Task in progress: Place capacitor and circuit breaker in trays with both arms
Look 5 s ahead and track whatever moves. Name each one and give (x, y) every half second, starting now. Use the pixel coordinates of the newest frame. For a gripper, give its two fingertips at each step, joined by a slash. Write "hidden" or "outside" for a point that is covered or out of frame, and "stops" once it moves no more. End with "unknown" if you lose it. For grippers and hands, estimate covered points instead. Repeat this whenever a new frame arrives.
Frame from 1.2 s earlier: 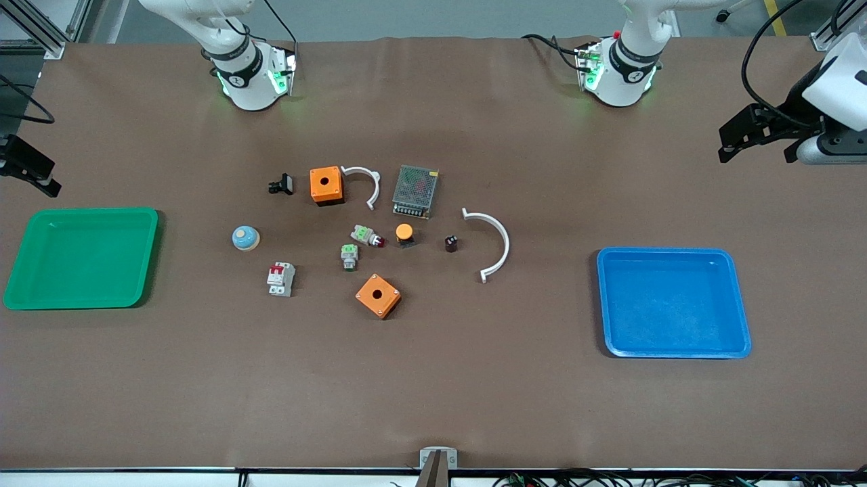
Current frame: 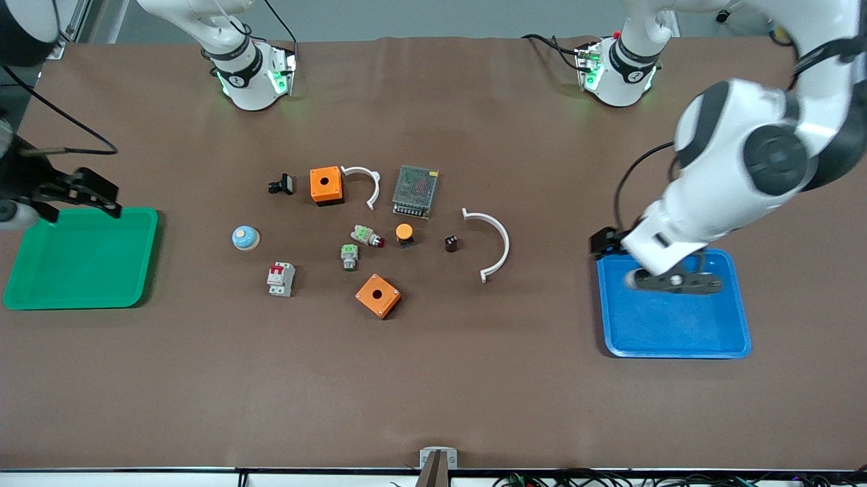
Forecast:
white circuit breaker with red switch: (280, 279) (280, 279) (280, 279) (280, 279) (280, 279) (280, 279) (243, 281) (152, 267) (107, 261) (78, 258) (65, 256)
small black cylindrical capacitor: (451, 243) (451, 243) hidden hidden hidden hidden hidden hidden hidden hidden (647, 301)
robot's left gripper: (598, 256)/(647, 259) (477, 269)/(516, 259) (439, 261)/(471, 245) (440, 252)/(462, 239) (441, 252)/(460, 241) (441, 250)/(457, 241) (443, 250)/(454, 244) (476, 276)/(488, 270) (559, 300)/(573, 296) (622, 304)/(636, 301) (660, 305)/(674, 303)
robot's right gripper: (60, 217)/(118, 213) (161, 245)/(210, 235) (236, 272)/(274, 267) (260, 278)/(295, 275) (265, 274)/(294, 271) (272, 274)/(287, 273) (242, 276)/(258, 276) (137, 259)/(154, 261) (56, 244)/(73, 246) (49, 250)/(64, 250) (52, 251)/(67, 251)

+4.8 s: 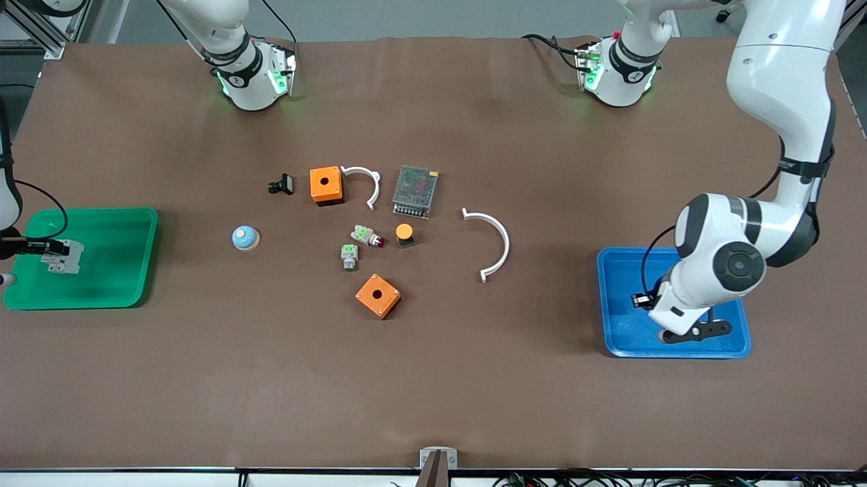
small black cylindrical capacitor: (641, 300) (653, 301) (665, 301) (673, 302) stops
robot's left gripper: (645, 305)/(659, 302) (667, 304)/(680, 303) (667, 304)/(682, 302) (664, 309)/(702, 306) (696, 303)/(741, 301) (737, 276)/(792, 271) (747, 212)/(809, 207) (734, 161)/(796, 158) (721, 145)/(779, 143) (730, 143)/(789, 140) (731, 146)/(790, 142)
robot's right gripper: (51, 251)/(66, 251) (59, 253)/(74, 253) (66, 251)/(82, 251) (27, 247)/(64, 247) outside/(29, 211) (62, 203)/(110, 204) (76, 212)/(124, 214) (50, 216)/(102, 217) (41, 215)/(95, 216) (39, 202)/(94, 203) (32, 201)/(87, 202)

